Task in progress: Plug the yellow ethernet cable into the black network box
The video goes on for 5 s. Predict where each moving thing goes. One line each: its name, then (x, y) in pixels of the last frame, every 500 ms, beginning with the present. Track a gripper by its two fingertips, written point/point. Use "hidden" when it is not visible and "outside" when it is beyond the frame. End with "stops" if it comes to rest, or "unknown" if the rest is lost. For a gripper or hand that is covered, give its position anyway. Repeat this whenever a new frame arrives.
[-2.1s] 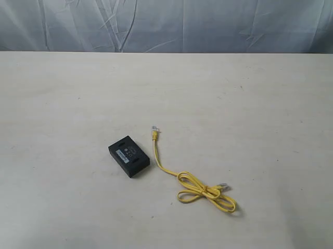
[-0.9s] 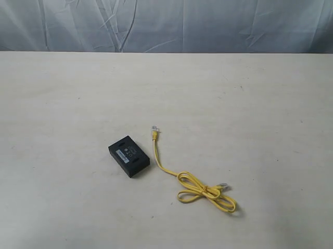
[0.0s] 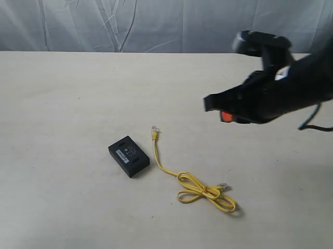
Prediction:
yellow ethernet cable: (197, 184) (197, 184) (197, 184) (197, 184) (198, 186) (222, 169) (219, 169) (216, 169) (223, 168) (227, 167) (224, 166)
robot's right gripper: (219, 119)/(219, 119) (162, 136)/(162, 136) (146, 145)/(161, 142) (149, 149)/(164, 146) (153, 150)/(160, 149) (168, 136)/(169, 135) (176, 169)/(177, 168) (157, 178)/(158, 176) (170, 178)/(171, 176) (170, 175)/(170, 174) (167, 173)/(168, 172)

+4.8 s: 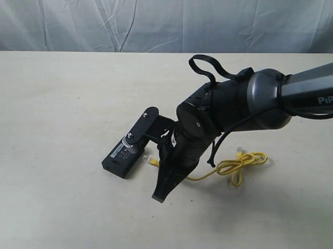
yellow ethernet cable: (225, 167) (223, 166) (221, 168) (215, 169) (212, 170) stops
robot's left gripper: outside outside (105, 148)/(106, 148) (116, 155)/(116, 155) (115, 156)/(115, 156) (116, 158)/(116, 158) (114, 158)/(114, 158) (64, 100)/(64, 100) outside outside outside
robot's right gripper: (169, 175)/(170, 174) (167, 173)/(168, 171) (166, 178)/(167, 177) (156, 186)/(156, 185) (155, 185)/(156, 183) (154, 183)/(154, 182) (145, 189)/(155, 170) (177, 142)/(178, 142) (267, 98)/(268, 98) (307, 80)/(307, 80) outside

